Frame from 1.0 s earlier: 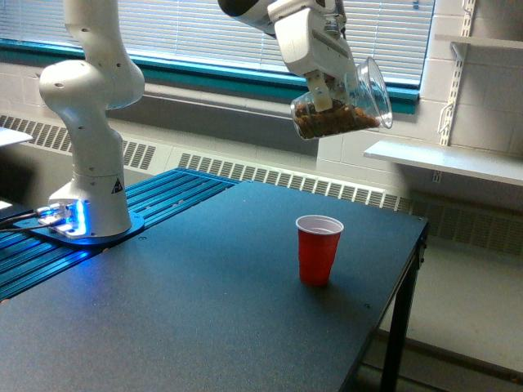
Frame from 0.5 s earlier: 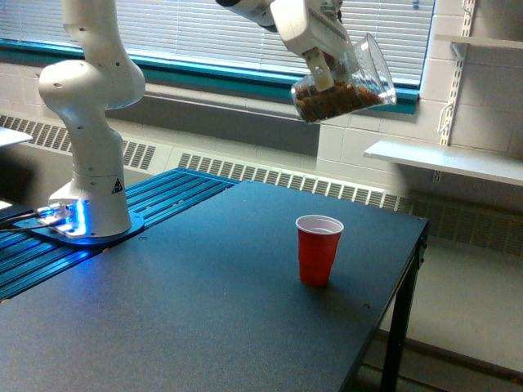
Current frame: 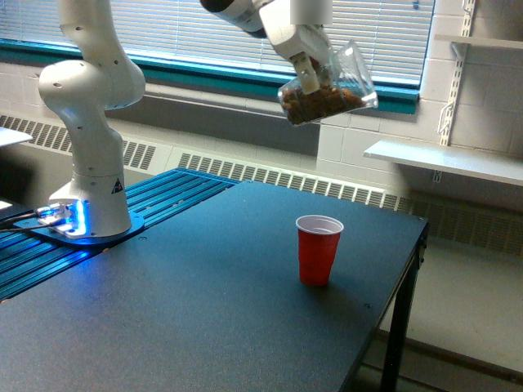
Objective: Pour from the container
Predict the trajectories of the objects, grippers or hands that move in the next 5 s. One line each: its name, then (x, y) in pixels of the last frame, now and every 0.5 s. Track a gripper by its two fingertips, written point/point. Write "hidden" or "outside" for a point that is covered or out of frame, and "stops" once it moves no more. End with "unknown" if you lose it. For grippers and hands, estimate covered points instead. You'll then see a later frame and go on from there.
clear plastic container: (328, 89) (301, 102) (293, 117) (284, 131) (278, 145) (280, 155) (283, 164) (285, 169) stops
gripper: (320, 104)/(321, 105) (298, 115)/(299, 115) (285, 126)/(286, 127) (278, 142)/(279, 142) (276, 153)/(276, 154) (274, 167)/(274, 167) (280, 171)/(280, 172) (283, 174)/(283, 174) stops

